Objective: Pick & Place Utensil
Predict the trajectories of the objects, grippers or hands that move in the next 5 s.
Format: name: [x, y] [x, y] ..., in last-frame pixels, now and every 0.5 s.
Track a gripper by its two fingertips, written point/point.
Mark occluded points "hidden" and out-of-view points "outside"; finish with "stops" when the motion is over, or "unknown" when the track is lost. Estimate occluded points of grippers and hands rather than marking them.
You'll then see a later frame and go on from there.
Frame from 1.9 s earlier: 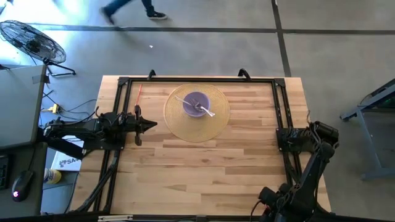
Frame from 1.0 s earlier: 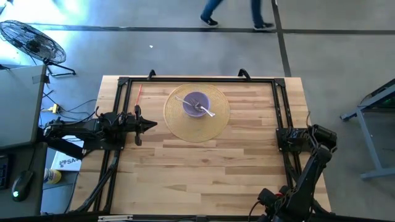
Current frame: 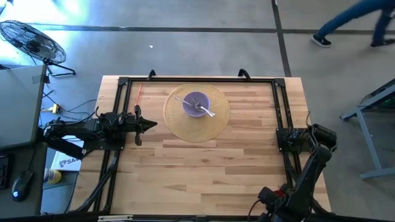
red plastic cup: [279, 195] [269, 182] [252, 159] hidden hidden hidden hidden hidden [240, 147] stops
robot's right gripper: [273, 207]/[273, 207] [269, 195]/[269, 195] [252, 166]/[252, 166] [237, 126]/[237, 126] [230, 109]/[230, 109] [230, 106]/[230, 106] [235, 114]/[235, 114] [241, 139]/[241, 139] [243, 155]/[243, 154] [244, 158]/[242, 149] [251, 169]/[252, 155]

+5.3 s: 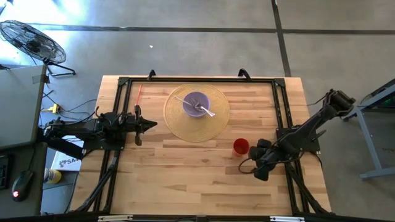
red plastic cup: [241, 148] [241, 148] [241, 148] [240, 147] [236, 124] [225, 94] [217, 86] stops
robot's right gripper: [251, 171]/[253, 157] [247, 164]/[249, 149] [240, 159]/[241, 144] [235, 156]/[236, 141] [230, 129]/[237, 118] [219, 94]/[226, 84] [212, 87]/[219, 79] [212, 89]/[219, 81] [212, 93]/[220, 82] [216, 97]/[223, 86] [227, 99]/[236, 87]

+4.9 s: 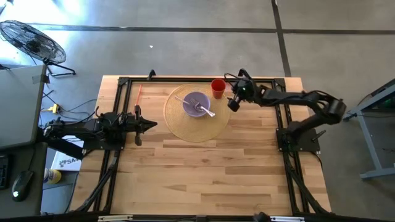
pink straw: [136, 104] [136, 104] [136, 104] [136, 104] [136, 104] [136, 104] [136, 104] [143, 102] [166, 98] [183, 110] [190, 117]
robot's left gripper: [157, 124]/[157, 124] [157, 123]/[157, 123] [153, 111]/[153, 111] [139, 98]/[139, 98] [133, 103]/[133, 103] [131, 108]/[136, 108] [131, 111]/[135, 111] [137, 114]/[137, 114] [163, 111]/[163, 111] [175, 122]/[175, 122] [182, 130]/[182, 130]
robot's right gripper: [227, 98]/[235, 86] [222, 116]/[229, 104] [216, 125]/[222, 112] [212, 127]/[217, 113] [212, 131]/[216, 117] [213, 135]/[215, 121] [214, 137]/[215, 122] [214, 137]/[215, 122] [210, 129]/[214, 115] [198, 125]/[202, 113] [187, 127]/[188, 113]

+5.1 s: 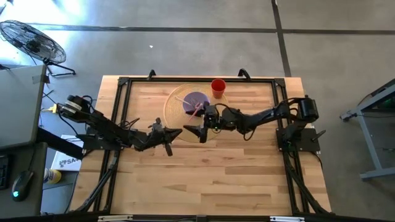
pink straw: [191, 118] [193, 119] [194, 119] [195, 118] [194, 117] [196, 113] [206, 97] [220, 81] [223, 82] [226, 86] [228, 87]
robot's left gripper: [182, 130]/[182, 130] [182, 129]/[182, 129] [186, 129]/[186, 129] [185, 129]/[185, 129] [185, 129]/[185, 129] [185, 129]/[186, 130] [169, 130]/[173, 136] [171, 130]/[174, 136] [177, 125]/[180, 129] [176, 102]/[179, 107] [168, 97]/[170, 102]
robot's right gripper: [185, 126]/[187, 113] [184, 124]/[187, 115] [184, 124]/[186, 117] [185, 123]/[186, 119] [185, 122]/[185, 121] [185, 121]/[185, 121] [204, 87]/[204, 87] [220, 72]/[220, 72] [215, 81]/[217, 79] [227, 67]/[234, 62] [235, 82]/[240, 76]

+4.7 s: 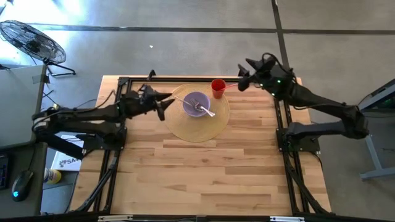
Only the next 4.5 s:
robot's left gripper: [172, 95]/[175, 100] [163, 100]/[165, 105] [158, 105]/[160, 111] [158, 111]/[159, 117] [155, 111]/[155, 113] [157, 121]/[157, 121] stops
robot's right gripper: [237, 64]/[243, 59] [235, 102]/[237, 95] [243, 113]/[244, 108] [244, 118]/[245, 113] stops

